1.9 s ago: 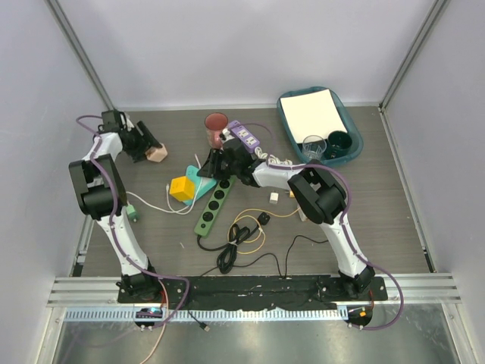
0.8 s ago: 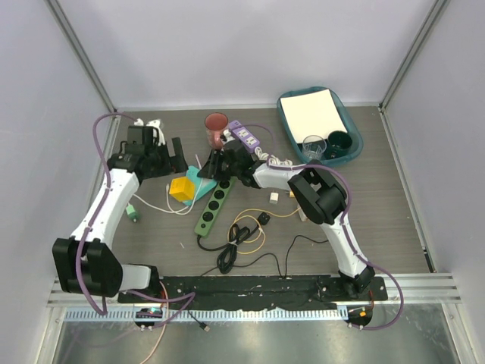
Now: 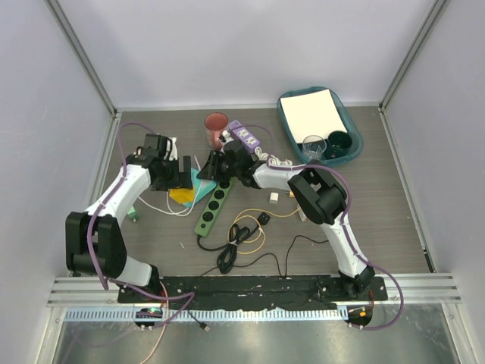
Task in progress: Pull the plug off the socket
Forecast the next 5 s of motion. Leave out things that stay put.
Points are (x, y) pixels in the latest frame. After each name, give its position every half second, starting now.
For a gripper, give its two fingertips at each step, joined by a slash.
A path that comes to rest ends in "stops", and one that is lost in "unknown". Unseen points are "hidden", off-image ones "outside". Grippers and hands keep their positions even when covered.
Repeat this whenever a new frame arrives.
yellow cube plug: (182, 193) (182, 195) (181, 196) (180, 197) (179, 198) (178, 200) stops
teal triangular socket: (197, 187) (196, 190) (196, 190) (195, 192) (193, 194) (192, 195) (192, 197) stops
robot's left gripper: (169, 189)/(192, 187) (175, 192)/(190, 191) (174, 192)/(189, 191) (172, 194)/(187, 193) (171, 192)/(186, 190) (171, 194)/(187, 192) (165, 198)/(188, 195) (170, 202)/(186, 200) (170, 201)/(186, 200) (169, 200)/(185, 199) (168, 196)/(184, 195)
robot's right gripper: (199, 179)/(206, 180) (197, 182)/(205, 182) (197, 182)/(204, 182) (198, 182)/(205, 183) (198, 183)/(204, 183) (196, 182)/(207, 182) (198, 184)/(210, 184) (193, 188)/(204, 187) (196, 193)/(203, 192) (191, 194)/(201, 194) (191, 194)/(201, 196)

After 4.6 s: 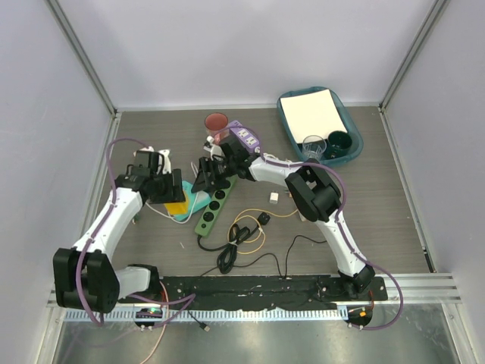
yellow cube plug: (176, 202) (175, 202) (176, 201) (179, 201) (181, 200) (180, 197) (182, 195) (181, 194) (175, 191) stops
robot's left gripper: (169, 200)/(185, 198) (168, 196)/(184, 195) (169, 197)/(184, 195) (174, 197)/(189, 195) (173, 195)/(188, 193) (170, 191)/(186, 188) (174, 188)/(189, 185) (173, 190)/(188, 186) (167, 185)/(182, 182) (168, 187)/(183, 184) (171, 185)/(187, 182)
robot's right gripper: (191, 194)/(201, 194) (191, 194)/(200, 197) (196, 190)/(200, 194) (196, 192)/(196, 193) (200, 183)/(209, 186) (211, 184)/(227, 181) (209, 209)/(216, 190) (199, 211)/(199, 191) (190, 202)/(189, 194) (192, 201)/(190, 194) (194, 198)/(192, 192)

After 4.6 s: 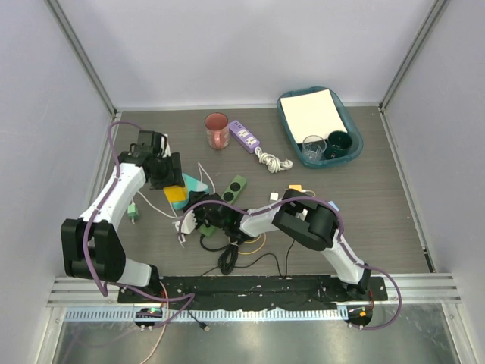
yellow cube plug: (175, 191) (174, 191) (172, 191) (170, 190) (156, 188) (141, 186) (132, 191) (136, 208) (146, 219) (153, 225) (154, 227)
robot's left gripper: (168, 187)/(184, 184) (172, 185)/(187, 182) (163, 188)/(179, 184) (166, 186)/(182, 182) (172, 184)/(188, 181) (155, 175)/(172, 171) (117, 187)/(132, 176) (128, 213)/(140, 200) (119, 203)/(140, 184) (170, 176)/(189, 170) (186, 182)/(203, 188)
robot's right gripper: (192, 200)/(190, 194) (194, 198)/(192, 192) (188, 200)/(186, 193) (188, 199)/(187, 192) (192, 199)/(190, 193) (189, 199)/(187, 193) (184, 205)/(185, 184) (192, 194)/(206, 172) (219, 184)/(247, 175) (270, 176)/(300, 177) (292, 180)/(320, 184)

